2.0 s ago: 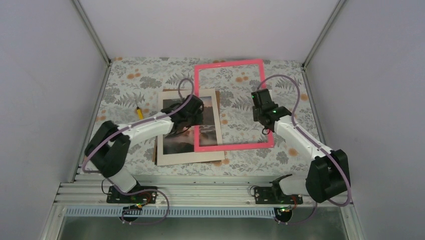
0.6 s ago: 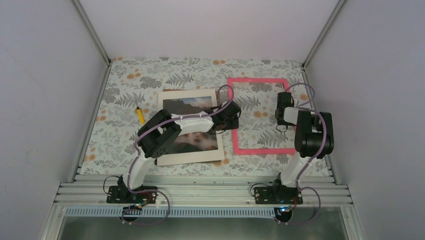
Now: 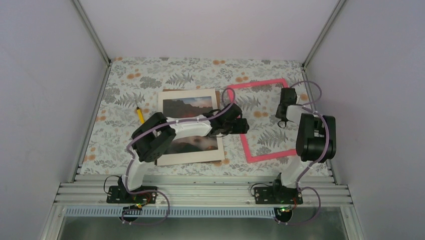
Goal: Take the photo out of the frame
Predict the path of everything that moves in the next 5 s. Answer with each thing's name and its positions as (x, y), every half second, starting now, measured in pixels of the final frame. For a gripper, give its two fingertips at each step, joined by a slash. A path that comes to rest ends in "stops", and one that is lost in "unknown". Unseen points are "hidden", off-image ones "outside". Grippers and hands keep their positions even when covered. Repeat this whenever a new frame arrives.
sunset landscape photo: (189, 126) (189, 126) (189, 126) (189, 126) (189, 126) (189, 126) (189, 126) (189, 126) (189, 125) (190, 119) (191, 115)
white mat border: (189, 126) (189, 126) (189, 126) (189, 126) (189, 126) (189, 126) (189, 126) (189, 126) (189, 125) (190, 119) (191, 115)
brown backing board: (189, 125) (189, 125) (189, 125) (189, 125) (189, 125) (189, 125) (189, 125) (189, 125) (189, 125) (190, 119) (192, 115)
robot's left gripper: (235, 129)/(249, 128) (207, 124)/(224, 121) (173, 128)/(190, 122) (150, 137)/(166, 127) (147, 140)/(162, 130) (147, 141)/(163, 131) (147, 142)/(163, 132) (149, 144)/(165, 135) (152, 145)/(168, 136) (159, 142)/(174, 134) (158, 142)/(174, 134)
robot's right gripper: (285, 113)/(295, 116) (253, 100)/(268, 102) (218, 124)/(232, 118) (196, 158)/(206, 143) (184, 170)/(190, 153) (180, 168)/(185, 151) (180, 166)/(186, 149) (179, 162)/(186, 146) (179, 167)/(184, 150) (186, 155)/(192, 140) (190, 150)/(198, 136)

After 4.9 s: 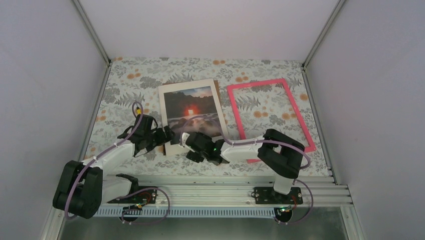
white mat border: (191, 115) (192, 113) (192, 113) (192, 113) (192, 113) (194, 112) (198, 110) stops
robot's left gripper: (159, 142)/(174, 134) (160, 143)/(175, 135) (164, 142)/(179, 134) (166, 145)/(181, 137) (166, 146)/(181, 138) (171, 144)/(185, 137) (179, 141)/(193, 134) (171, 137)/(187, 131) (162, 145)/(178, 137) (165, 153)/(180, 145) (167, 152)/(182, 144)
robot's right gripper: (190, 152)/(197, 137) (190, 147)/(199, 133) (197, 143)/(208, 131) (202, 140)/(215, 128) (202, 139)/(215, 128) (204, 138)/(218, 126) (207, 135)/(221, 124) stops

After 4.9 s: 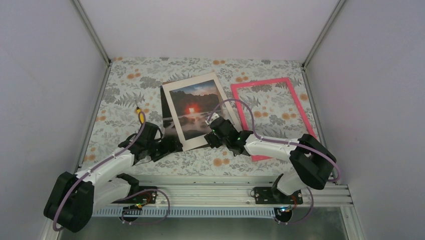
sunset landscape photo: (193, 113) (193, 113) (195, 111) (195, 111) (195, 111) (195, 111) (195, 111) (194, 111) (187, 113) (175, 113) (160, 109)
robot's left gripper: (167, 153)/(182, 145) (167, 152)/(181, 143) (168, 148)/(180, 139) (168, 144)/(178, 136) (169, 134)/(176, 129) (169, 126)/(173, 123) (171, 120)/(173, 118) (172, 118)/(172, 118) (166, 118)/(166, 118) (154, 117)/(154, 117) (142, 108)/(142, 108)

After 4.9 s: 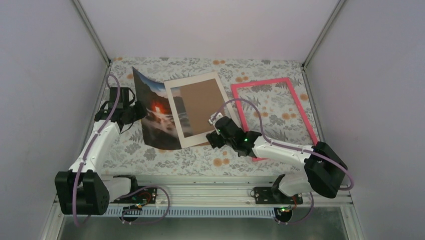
sunset landscape photo: (163, 111) (143, 97) (149, 90) (181, 76) (205, 72) (201, 102) (198, 110) stops
robot's left gripper: (144, 110)/(144, 110) (129, 97)/(129, 97) (138, 81)/(138, 81) (180, 68)/(181, 68) (192, 75)/(192, 75) (182, 105)/(182, 105) (175, 110)/(175, 110) (167, 115)/(175, 112) (150, 108)/(169, 101) (124, 103)/(145, 96) (120, 106)/(142, 99)
robot's right gripper: (208, 134)/(223, 124) (209, 135)/(224, 124) (215, 131)/(232, 121) (224, 126)/(244, 119) (231, 123)/(253, 119) (231, 124)/(253, 119) (231, 124)/(253, 119) (227, 125)/(248, 120) (239, 108)/(260, 108) (267, 93)/(289, 98) (270, 98)/(291, 103)

